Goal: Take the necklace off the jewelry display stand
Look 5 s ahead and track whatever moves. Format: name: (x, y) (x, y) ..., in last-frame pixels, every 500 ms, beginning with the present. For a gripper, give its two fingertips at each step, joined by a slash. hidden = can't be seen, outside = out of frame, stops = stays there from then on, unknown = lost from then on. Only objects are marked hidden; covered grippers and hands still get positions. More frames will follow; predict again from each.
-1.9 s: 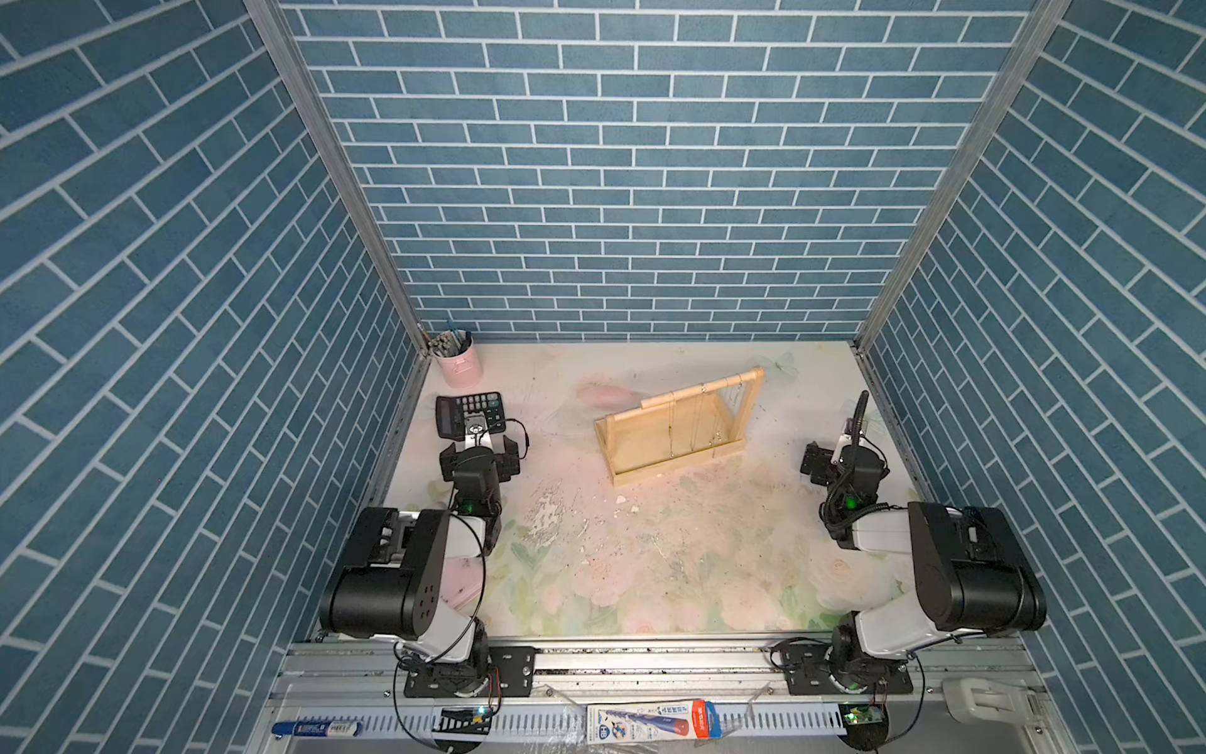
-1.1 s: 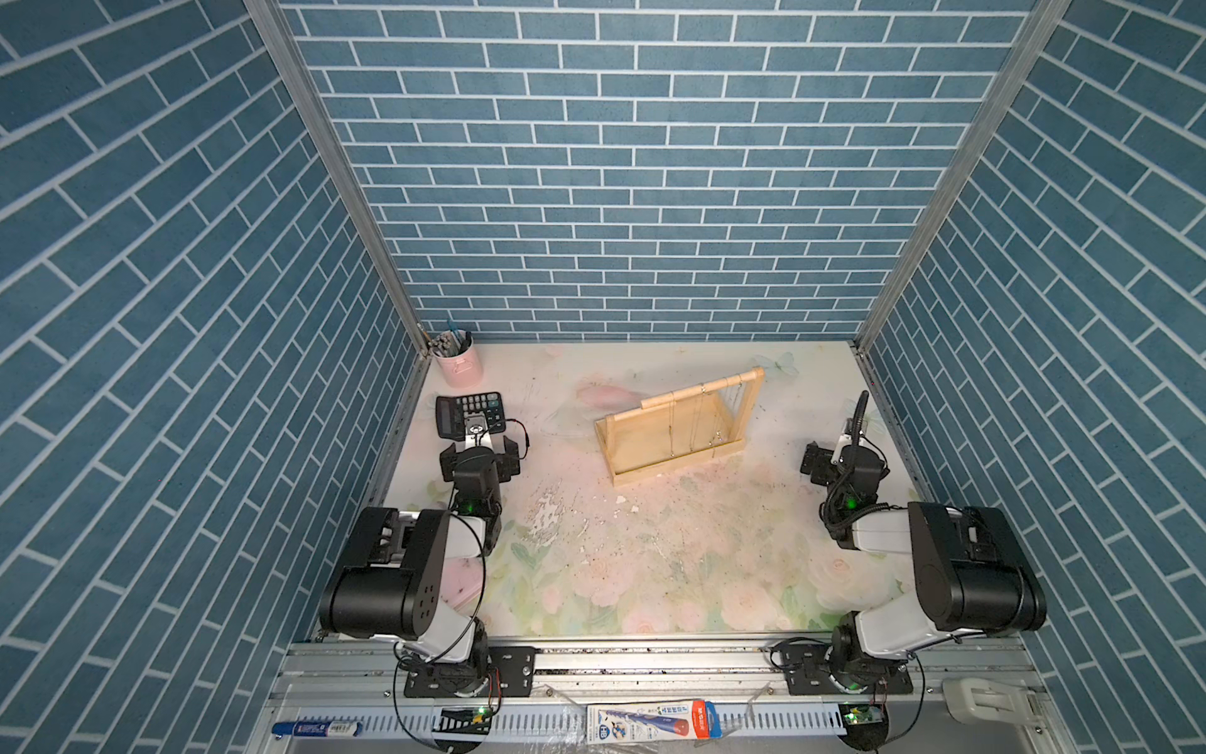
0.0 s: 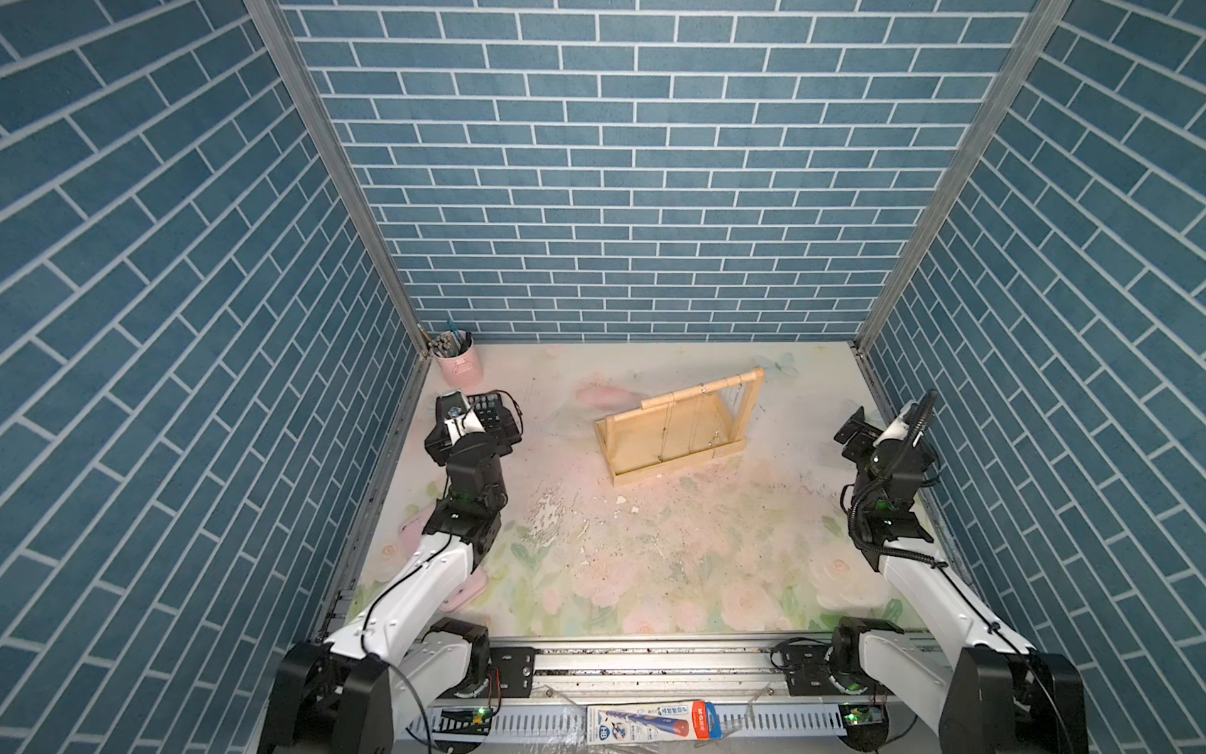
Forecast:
wooden jewelry display stand: (678, 428) (678, 428) (678, 428) (678, 428) (678, 428) (678, 428) (678, 428) (678, 428) (680, 428) (691, 426) (709, 423)
thin chain necklace: (669, 432) (669, 432) (669, 432) (669, 432) (669, 432) (669, 432) (669, 432) (669, 432) (670, 431) (678, 429) (697, 427)
robot's left gripper: (446, 421)/(497, 403) (510, 438)/(550, 418) (551, 436)/(581, 412) (597, 397)/(625, 374) (612, 425)/(635, 399) (620, 426)/(638, 399) (617, 428)/(636, 402) (582, 448)/(601, 419) (597, 446)/(607, 415) (620, 426)/(630, 397) (644, 419)/(656, 391)
robot's right gripper: (861, 410)/(911, 436) (832, 434)/(877, 457) (808, 424)/(852, 441) (746, 390)/(780, 391) (683, 422)/(706, 416) (669, 417)/(686, 411) (666, 414)/(680, 410) (666, 413)/(679, 409) (666, 413)/(680, 409) (675, 407)/(688, 403) (695, 410)/(709, 406)

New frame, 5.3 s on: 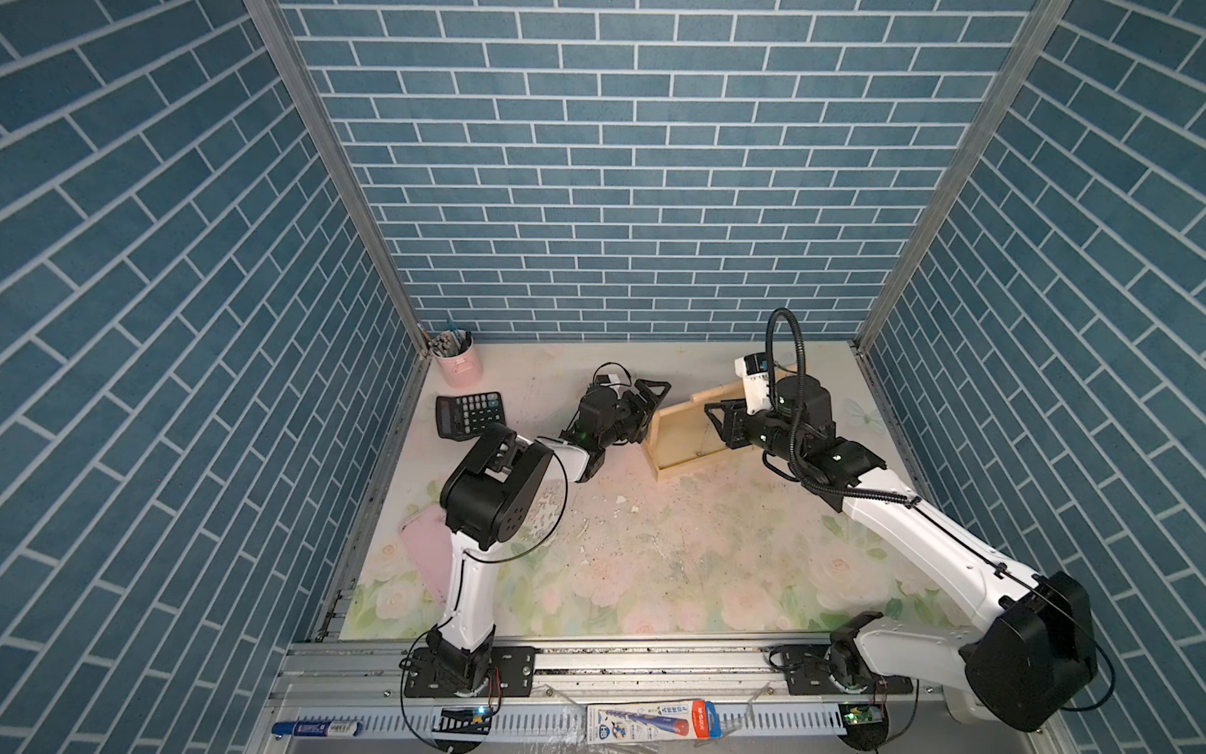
robot's left gripper: (656, 414)/(669, 386) (671, 404)/(687, 378) (648, 396)/(672, 372) (655, 404)/(684, 390) (662, 425)/(692, 412) stops
robot's right gripper: (707, 407)/(721, 404) (720, 407)/(734, 405) (741, 406)/(756, 405) (734, 406)/(748, 405) (731, 403)/(742, 402) (732, 399)/(739, 398) stops

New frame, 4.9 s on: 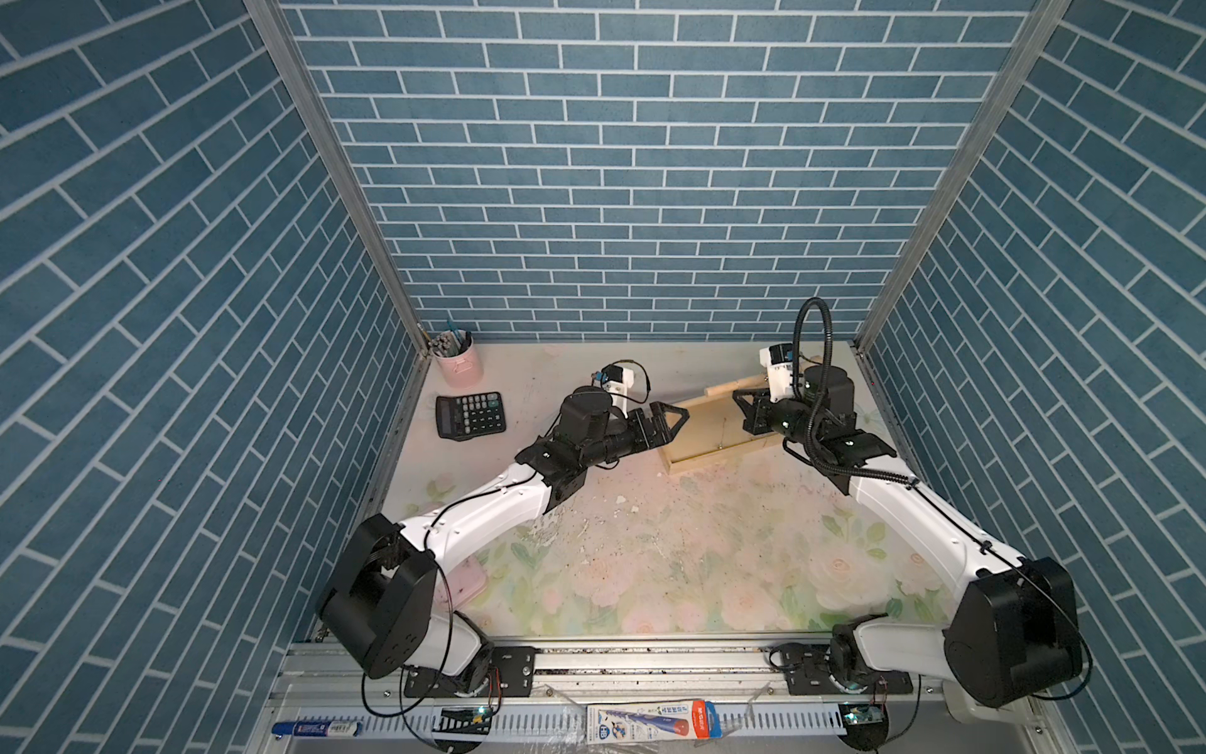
thin chain necklace: (726, 420) (728, 417) (730, 412) (731, 407) (731, 402) (722, 398) (712, 394) (703, 388) (698, 383) stops
robot's left gripper: (656, 426)/(688, 415) (655, 428)/(687, 416) (655, 429)/(688, 417) (661, 432)/(692, 420) (667, 436)/(698, 426) (665, 438)/(697, 430) (660, 446)/(693, 439) (653, 442)/(689, 441) (658, 427)/(694, 432) (661, 414)/(694, 422) (672, 411)/(696, 419)
robot's right gripper: (736, 394)/(736, 394) (738, 390)/(739, 390) (740, 385)/(741, 385) (741, 380)/(741, 380) (739, 374)/(739, 374) (729, 368)/(730, 368) (714, 364)/(715, 364) (706, 356)/(706, 356) (701, 344)/(702, 343) stops

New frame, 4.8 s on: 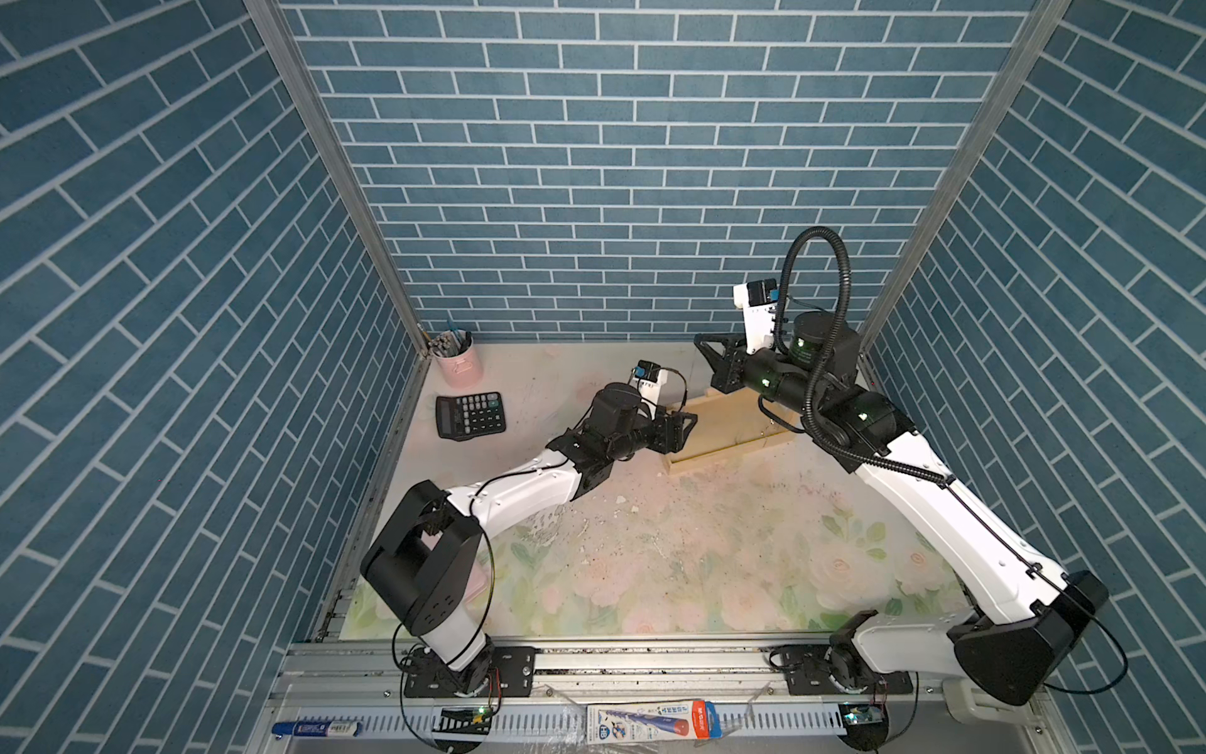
thin chain necklace: (693, 379) (693, 378) (693, 377) (693, 377) (693, 377) (692, 378) (687, 388) (663, 414) (628, 441) (605, 450) (596, 448)
robot's left gripper: (668, 411)/(697, 419) (677, 412)/(696, 418) (684, 412)/(695, 416) (688, 413)/(694, 415) (689, 413)/(692, 414) (690, 415)/(691, 416) (690, 428)/(690, 428) (657, 462)/(658, 462) (618, 498)/(619, 498) (608, 506)/(609, 506) (598, 497)/(599, 497)
robot's right gripper: (696, 339)/(696, 339) (695, 340)/(696, 340) (696, 337)/(696, 337) (696, 337)/(696, 337) (696, 337)/(696, 337) (696, 337)/(696, 337) (691, 342)/(692, 342) (675, 365)/(676, 365) (635, 398)/(635, 397) (602, 401)/(602, 401) (589, 396)/(589, 396)

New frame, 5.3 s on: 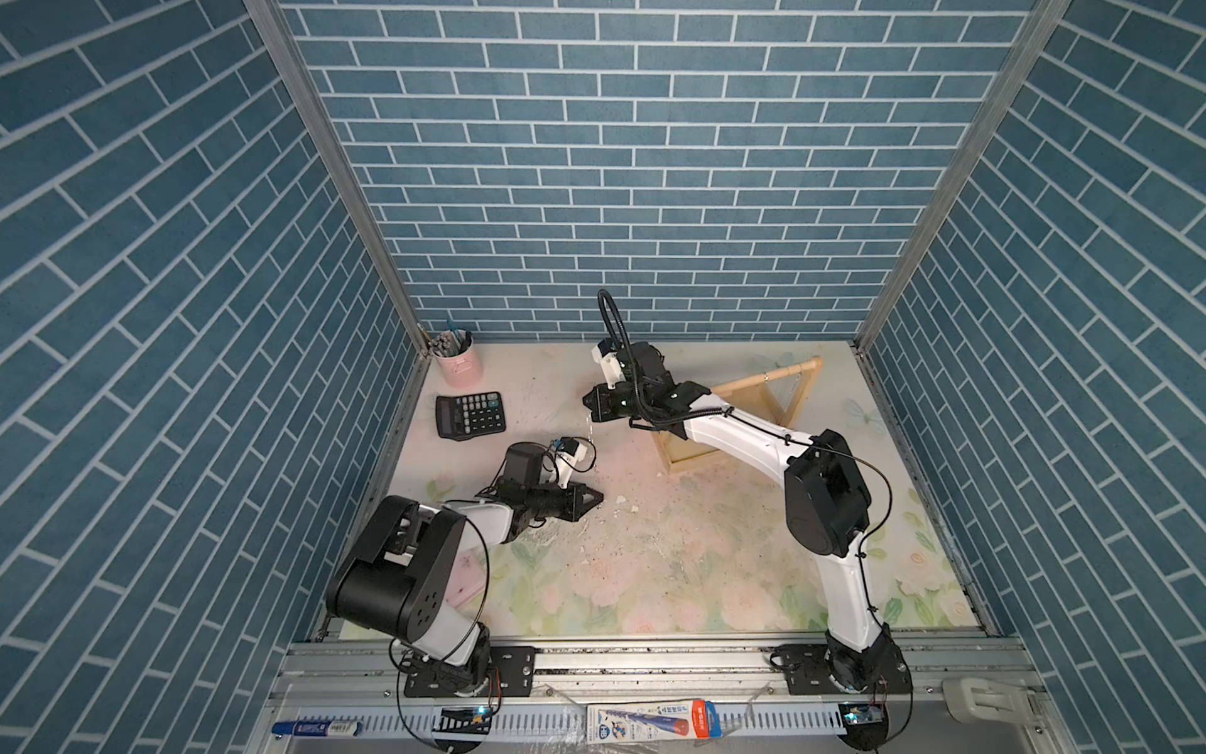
robot's left gripper: (602, 499)/(603, 499) (601, 494)/(602, 494) (600, 495)/(600, 495) (601, 496)/(602, 496) (603, 495)/(604, 495) (603, 497)/(605, 496) (602, 496)/(606, 496) (600, 494)/(605, 494) (594, 490)/(604, 490) (574, 491)/(606, 490) (540, 466)/(581, 466)

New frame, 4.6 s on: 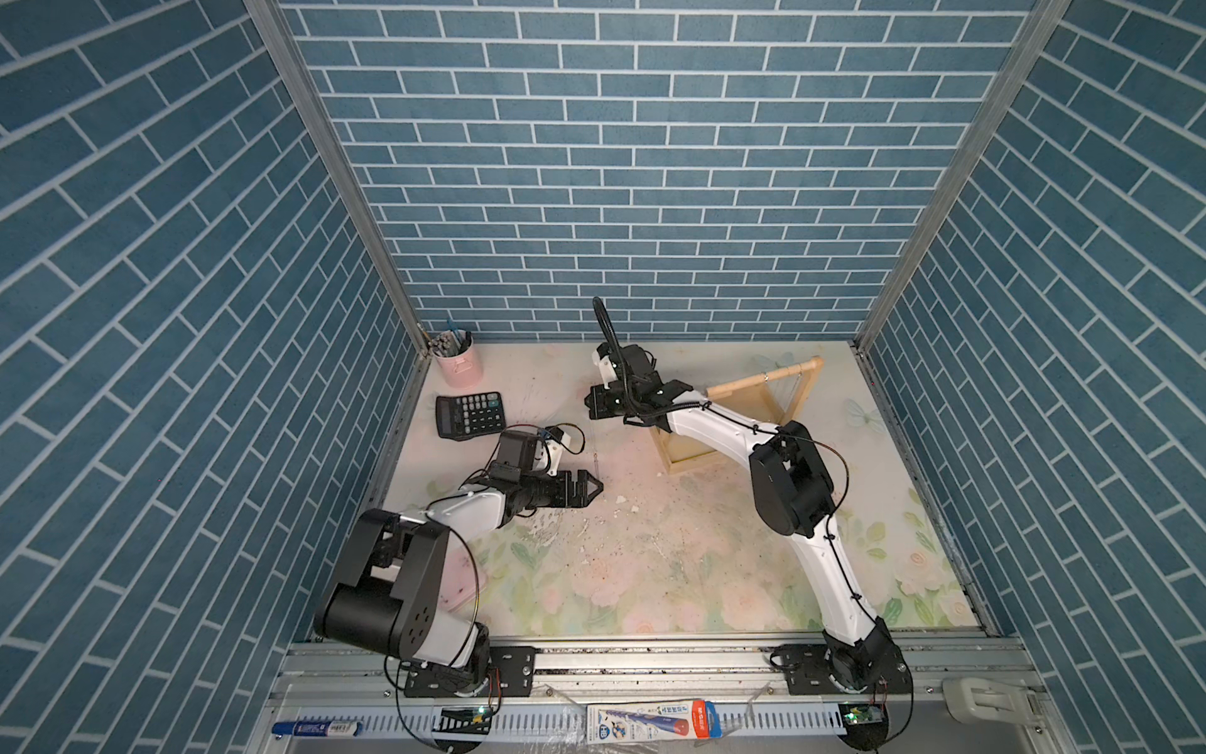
robot's left gripper: (569, 489)/(603, 488) (534, 464)/(576, 463) (530, 460)/(572, 457) stops

